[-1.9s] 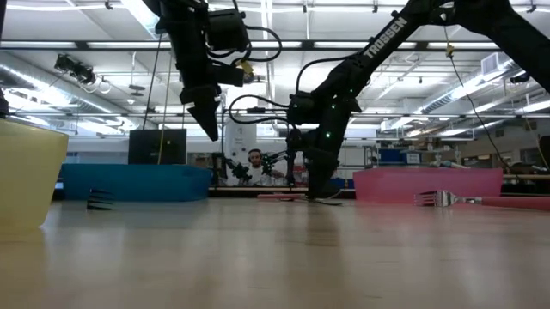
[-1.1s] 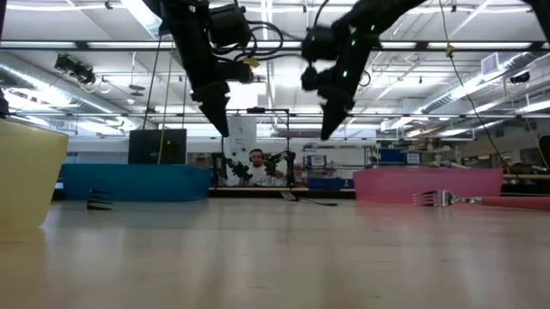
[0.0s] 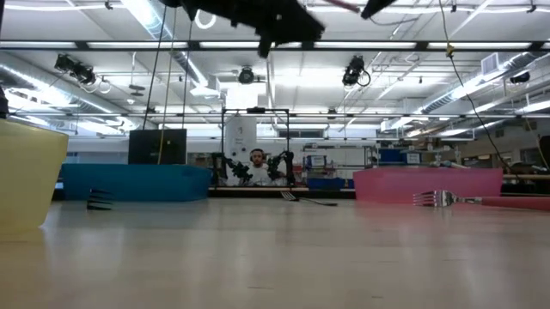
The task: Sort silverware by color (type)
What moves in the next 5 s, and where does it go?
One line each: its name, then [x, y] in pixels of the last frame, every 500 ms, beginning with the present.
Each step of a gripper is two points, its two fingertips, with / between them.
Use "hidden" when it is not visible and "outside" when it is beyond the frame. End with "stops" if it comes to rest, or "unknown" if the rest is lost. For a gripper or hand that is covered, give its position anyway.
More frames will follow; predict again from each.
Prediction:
pink-handled fork: [370, 14] hidden hidden hidden [352, 2] [337, 4] [306, 7] [186, 10] [44, 13] hidden hidden
robot's left gripper: [321, 35]/[324, 28] outside outside outside outside outside outside outside [21, 14]/[15, 8] outside outside
robot's right gripper: [365, 19]/[365, 19] outside outside outside outside outside outside outside outside [361, 7]/[363, 7] [360, 16]/[362, 16]

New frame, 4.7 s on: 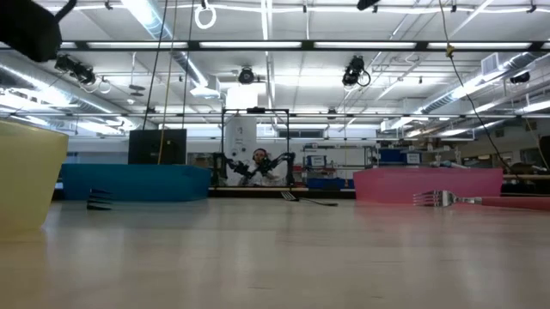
yellow plastic bin: [27, 174] [42, 175] [57, 175] [66, 175] [70, 175] [59, 175] [46, 175] [37, 175] [31, 175] stops
robot's left gripper: outside outside outside [111, 151]/[107, 145] [90, 157]/[85, 152] [47, 165]/[43, 162] outside [63, 158]/[59, 155] [112, 165]/[108, 163] [107, 177]/[98, 174] [90, 201]/[80, 200]
robot's right gripper: [360, 10]/[362, 11] [359, 20]/[361, 19] [357, 30]/[360, 30] [357, 37]/[359, 37] [358, 39]/[360, 40] [361, 48]/[362, 48] [359, 48]/[361, 48] [351, 42]/[353, 42] stops

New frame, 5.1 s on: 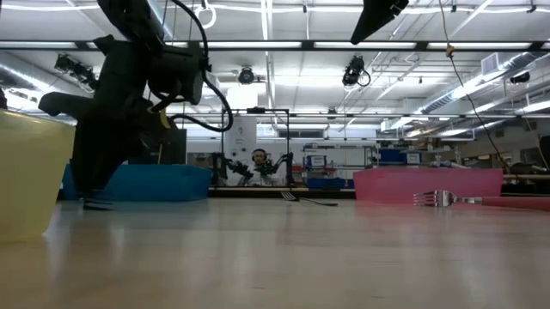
green-handled fork: [53, 202] [122, 184] [191, 167] [252, 149] [264, 123] [215, 104] [169, 124] [143, 146] hidden hidden hidden
robot's left gripper: [93, 201]/[83, 200] [119, 211]/[118, 211] [159, 188]/[159, 188] [288, 124]/[288, 124] [288, 104]/[288, 104] [243, 83]/[243, 83] [196, 121]/[196, 121] [178, 144]/[178, 144] [174, 155]/[175, 155] [203, 140]/[204, 140] [229, 131]/[229, 130]
robot's right gripper: [354, 44]/[355, 44] [354, 44]/[356, 45] [354, 44]/[356, 45] [370, 53]/[371, 54] [376, 55]/[377, 57] [388, 89]/[389, 87] [394, 104]/[397, 101] [389, 107]/[392, 104] [383, 107]/[386, 105] [353, 106]/[357, 106] [407, 108]/[412, 112]

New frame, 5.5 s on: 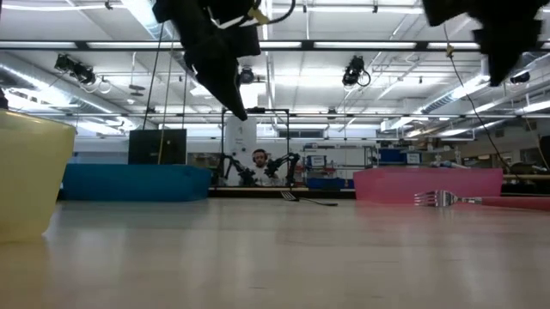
plain metal fork: hidden hidden hidden hidden hidden hidden [526, 156] [496, 156] [463, 158] [431, 160] hidden
robot's left gripper: [244, 118]/[243, 117] [251, 106]/[249, 103] [250, 103]/[248, 100] [261, 97]/[259, 93] [266, 93]/[265, 89] [267, 93]/[266, 89] [267, 92]/[266, 89] [266, 93]/[264, 90] [267, 93]/[265, 90] [265, 94]/[262, 92] [218, 117]/[214, 115]
robot's right gripper: [495, 76]/[496, 84] outside outside outside outside outside outside [471, 145]/[471, 145] [419, 145]/[420, 145] [412, 151]/[412, 151] [418, 172]/[418, 170]

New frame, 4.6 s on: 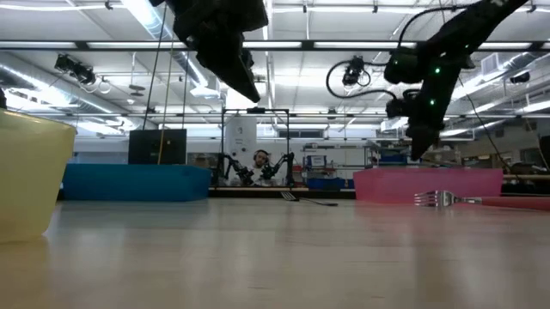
pink-handled fork: [487, 201] [487, 201] [487, 201] [487, 201] [487, 201] [487, 201] [486, 199] [465, 170] [403, 67] [403, 19] [391, 28]
robot's left gripper: [257, 100]/[255, 97] [216, 117]/[212, 115] [264, 114]/[262, 114] [299, 120]/[297, 122] [293, 124]/[292, 126] [293, 124]/[292, 126] [294, 124]/[292, 126] [301, 117]/[301, 118] [327, 83]/[333, 78] outside outside
robot's right gripper: [414, 160]/[414, 160] [418, 172]/[418, 170] [418, 165]/[419, 163] [421, 148]/[423, 149] [461, 169]/[462, 170] [463, 195]/[464, 195] [467, 204]/[468, 204] [436, 182]/[436, 182] [377, 46]/[377, 46] outside [370, 10]/[370, 10]

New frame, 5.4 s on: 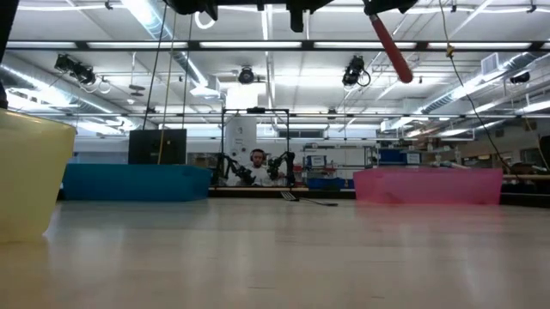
pink-handled fork: [384, 34] [366, 46] [287, 82] [144, 83] hidden hidden hidden hidden hidden hidden hidden
robot's left gripper: outside outside [300, 29]/[300, 29] [191, 20]/[190, 19] outside outside outside outside [120, 131]/[110, 126] [203, 138]/[199, 138] [233, 136]/[233, 136]
robot's right gripper: [368, 12]/[368, 12] [369, 10]/[366, 15] [369, 11]/[367, 19] [363, 25]/[363, 32] [355, 45]/[357, 49] [354, 54]/[357, 58] [355, 54]/[357, 58] [344, 55]/[348, 58] [333, 95]/[336, 98] [311, 135]/[313, 136] [294, 159]/[299, 160]

